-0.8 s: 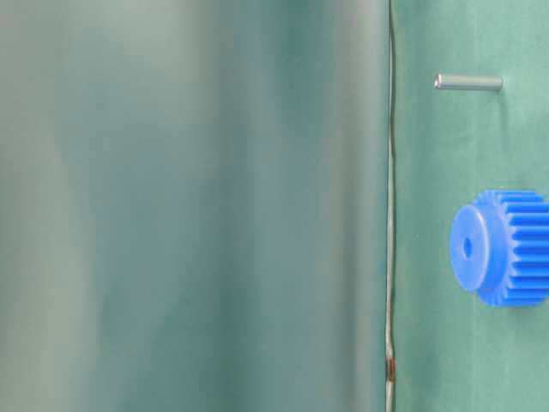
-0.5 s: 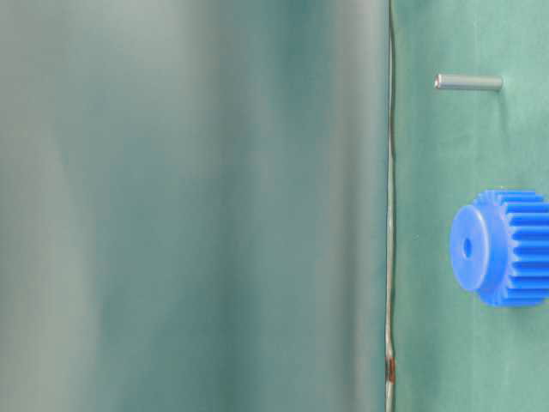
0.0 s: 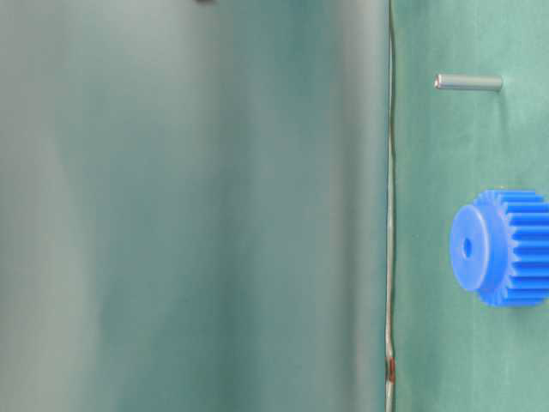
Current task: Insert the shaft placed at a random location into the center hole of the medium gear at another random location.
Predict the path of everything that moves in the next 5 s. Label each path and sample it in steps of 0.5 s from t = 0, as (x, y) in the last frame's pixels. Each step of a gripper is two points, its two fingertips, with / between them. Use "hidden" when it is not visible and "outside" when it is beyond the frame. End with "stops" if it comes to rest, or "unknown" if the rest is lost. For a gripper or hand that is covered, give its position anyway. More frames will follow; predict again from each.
silver metal shaft: (468, 82) (468, 82) (468, 82) (467, 83) (465, 83) (417, 83) (382, 110) (384, 194) (407, 237) (415, 243) (406, 245)
black robot gripper: (209, 2)/(201, 0) (357, 66)/(340, 65) (423, 81)/(401, 77) (458, 89)/(438, 84) (449, 89)/(440, 83) (400, 88)/(394, 82) (365, 115)/(359, 109) (365, 198)/(359, 192) (387, 243)/(381, 236) (395, 249)/(389, 242) (386, 252)/(380, 244)

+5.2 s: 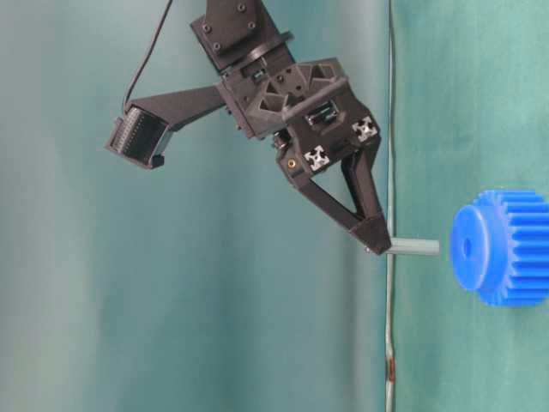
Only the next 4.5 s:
silver metal shaft: (402, 246) (431, 245) (432, 246) (433, 247) (452, 246) (466, 247) (479, 247) (483, 248) (488, 249) (491, 249)
black robot gripper: (383, 252)/(377, 245) (413, 252)/(406, 244) (413, 254)/(407, 245) (415, 255)/(408, 247) (433, 254)/(426, 246) (449, 255)/(442, 246) (457, 254)/(450, 246) (429, 251)/(423, 240) (402, 248)/(395, 235) (383, 245)/(377, 232)

